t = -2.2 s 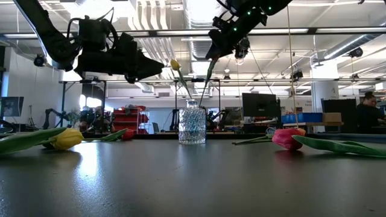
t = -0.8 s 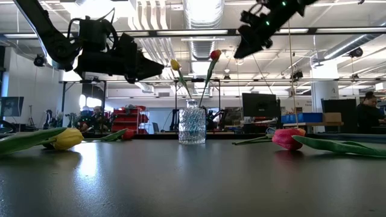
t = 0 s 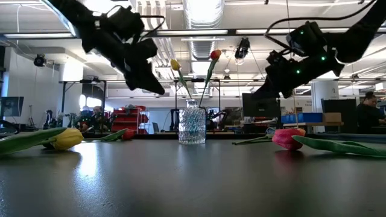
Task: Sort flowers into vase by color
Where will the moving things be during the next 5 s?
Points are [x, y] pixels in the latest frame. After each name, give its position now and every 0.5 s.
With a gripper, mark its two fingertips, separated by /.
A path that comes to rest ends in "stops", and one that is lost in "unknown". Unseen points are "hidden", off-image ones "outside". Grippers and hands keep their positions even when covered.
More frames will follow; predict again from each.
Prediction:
large yellow tulip: [37, 141] [37, 141] [37, 141] [37, 141] [37, 141] [37, 141] [39, 142] [51, 128] [119, 86] [154, 69] [176, 60]
left gripper: [164, 93]/[160, 94] [136, 95]/[132, 96] [96, 95]/[86, 95] [50, 101]/[32, 103] [21, 119]/[4, 120] [14, 141]/[0, 140] [12, 153]/[4, 152] [39, 136]/[34, 134] [122, 85]/[118, 86] [158, 64]/[155, 65] [180, 51]/[177, 53]

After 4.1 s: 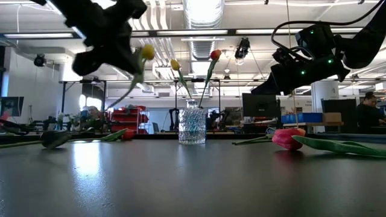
large yellow tulip: [136, 76] [158, 67] [181, 58] [203, 49] [200, 58] [200, 60] [200, 61] [198, 64] [197, 68] [197, 74] [197, 81]
left gripper: [141, 74]/[138, 75] [163, 61]/[159, 63] [184, 49]/[181, 50] [206, 36]/[203, 38] [201, 44]/[199, 47] [201, 46]/[199, 49] [201, 47]/[198, 49] [200, 50]/[197, 53] [198, 55]/[195, 57] [198, 64]/[195, 66] [200, 74]/[197, 76]

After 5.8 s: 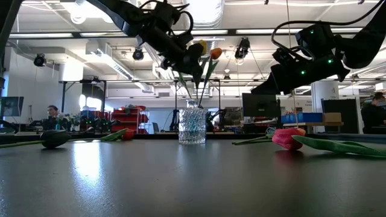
orange tulip: [265, 139] [265, 139] [265, 139] [265, 139] [265, 139] [265, 139] [265, 139] [276, 134] [280, 114] [257, 68] [240, 41]
left gripper: [198, 87]/[196, 87] [197, 87]/[193, 87] [196, 87]/[189, 86] [190, 90]/[180, 91] [176, 90]/[167, 94] [166, 97]/[158, 102] [162, 99]/[154, 105] [162, 99]/[154, 105] [163, 99]/[154, 104] [164, 96]/[156, 101] [165, 91]/[160, 97]
right gripper: [250, 91]/[253, 93] [250, 91]/[253, 93] [250, 91]/[253, 93] [250, 92]/[253, 94] [254, 101]/[259, 102] [271, 116]/[284, 116] [279, 132]/[294, 132] [279, 132]/[288, 132] [271, 108]/[274, 109] [249, 57]/[252, 59] [234, 30]/[236, 33]

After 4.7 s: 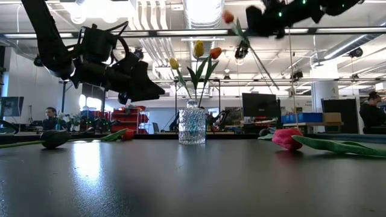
large yellow tulip: [197, 77] [197, 77] [197, 77] [197, 77] [197, 77] [196, 77] [182, 78] stops
orange tulip: [207, 80] [207, 80] [207, 80] [207, 80] [204, 80] [201, 80] [196, 81] stops
orange tulip: [249, 46] [234, 39] [220, 38] [218, 52] [212, 63] [209, 66] [206, 68] [205, 64] [202, 63] [201, 62] [198, 67]
left gripper: [165, 92]/[159, 98] [165, 91]/[161, 96] [166, 73]/[163, 78] stops
right gripper: [243, 33]/[245, 36] [227, 28]/[229, 31] [218, 28]/[220, 30] [217, 39]/[220, 41] [215, 46]/[217, 48] [211, 50]/[213, 52] [207, 55]/[210, 58] [206, 54]/[208, 56] [203, 52]/[206, 55] [202, 52]/[204, 54] [199, 58]/[202, 60]

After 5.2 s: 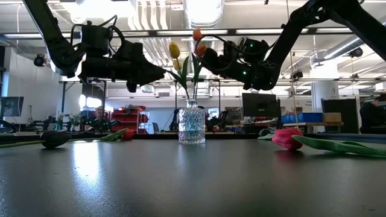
small yellow tulip: [184, 84] [184, 84] [187, 85] [192, 85] stops
orange tulip: [197, 69] [195, 77] [193, 82] stops
blue glass vase: [192, 125] [192, 125] [195, 125] [200, 125] stops
left gripper: [166, 71]/[164, 77] [166, 71]/[164, 77] [166, 71]/[164, 77] [166, 71]/[164, 77] [166, 72]/[164, 77] [166, 74]/[164, 78] [165, 76]/[163, 81] [149, 93]/[145, 97] [124, 118]/[117, 120] [110, 136]/[101, 135] [109, 140]/[104, 138]
right gripper: [198, 61]/[201, 63] [196, 68]/[198, 71] [194, 74]/[197, 77] [194, 74]/[199, 78] [197, 73]/[203, 77] [207, 67]/[212, 68] [226, 85]/[231, 86] [240, 97]/[245, 99] [247, 100]/[252, 103] stops

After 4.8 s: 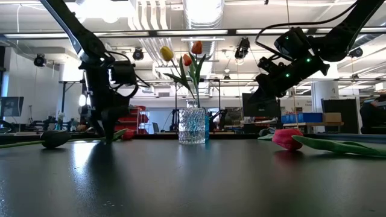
red tulip: [107, 136] [110, 130] [120, 81] [127, 46] [148, 26] [181, 28] [192, 38] [193, 49] [192, 62] [194, 71] [201, 71]
left gripper: [110, 143]/[104, 140] [107, 134]/[104, 133] [121, 80]/[118, 81] [130, 34]/[129, 37] [149, 6]/[147, 9] [183, 7]/[181, 11] [195, 18]/[192, 21] [196, 31]/[194, 35] [196, 50]/[194, 53] [197, 56]/[194, 60] [195, 51]/[192, 57]

